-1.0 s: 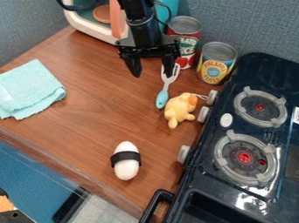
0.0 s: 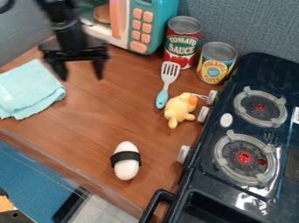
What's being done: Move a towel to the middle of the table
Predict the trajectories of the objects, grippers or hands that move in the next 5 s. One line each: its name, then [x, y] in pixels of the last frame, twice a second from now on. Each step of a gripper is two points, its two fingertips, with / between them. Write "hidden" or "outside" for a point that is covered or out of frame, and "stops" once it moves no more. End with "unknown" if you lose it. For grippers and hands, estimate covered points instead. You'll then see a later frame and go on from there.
light blue towel: [27, 90] [27, 90] [26, 90] [31, 78] [53, 62] [81, 56] [107, 64] [122, 77] [125, 86] [129, 87] [129, 87]
black robot gripper: [64, 81]/[100, 79] [23, 95]/[58, 88] [11, 101]/[45, 95] [18, 87]/[51, 83] [43, 70]/[72, 67] [70, 64]/[98, 61] [95, 70]/[123, 70] [109, 82]/[138, 82] [111, 88]/[142, 87] [112, 66]/[143, 65] [112, 66]/[143, 65]

